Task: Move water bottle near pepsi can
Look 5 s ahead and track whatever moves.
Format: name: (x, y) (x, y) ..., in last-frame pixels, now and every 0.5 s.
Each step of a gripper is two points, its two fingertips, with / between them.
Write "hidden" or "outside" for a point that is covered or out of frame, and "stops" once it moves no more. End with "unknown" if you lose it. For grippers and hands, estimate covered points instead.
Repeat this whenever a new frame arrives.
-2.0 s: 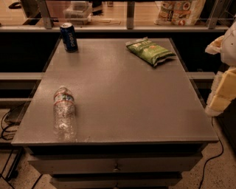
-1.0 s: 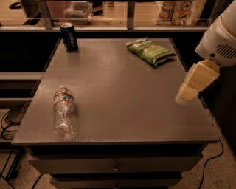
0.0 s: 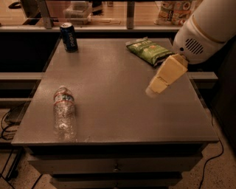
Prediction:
clear plastic water bottle: (65, 114) (65, 114) (65, 114) (65, 114) (65, 114) (65, 114) (65, 114) (65, 114) (65, 114) (65, 114) (69, 111)
robot gripper: (149, 93)/(159, 81) (125, 96)/(145, 80) (103, 99)/(135, 81) (98, 100)/(131, 82) (84, 103)/(121, 82) (70, 103)/(117, 85) (56, 103)/(112, 87) (51, 108)/(109, 94) (45, 111)/(105, 101) (45, 116)/(101, 109) (55, 117)/(92, 111)

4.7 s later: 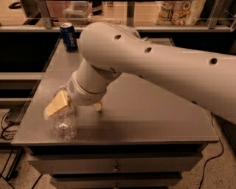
clear plastic water bottle: (65, 114) (70, 109) (68, 106) (76, 95) (84, 90) (92, 86) (100, 83) (99, 70) (97, 58) (94, 51) (91, 51)
robot gripper: (47, 117)/(99, 110) (60, 118)/(88, 112) (60, 117)/(80, 112) (70, 107)/(88, 103) (78, 100)/(95, 97) (86, 96)/(101, 94) (94, 91)/(108, 91) (92, 77)/(104, 80) (89, 63)/(101, 69) (85, 55)/(97, 62) (82, 54)/(94, 61)

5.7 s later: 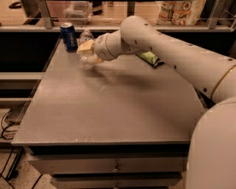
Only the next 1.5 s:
clear plastic water bottle: (87, 50) (82, 51) (78, 51) (75, 52)
robot gripper: (78, 52)/(90, 60) (72, 50)/(87, 61) (66, 47)/(84, 62) (63, 46)/(82, 62)

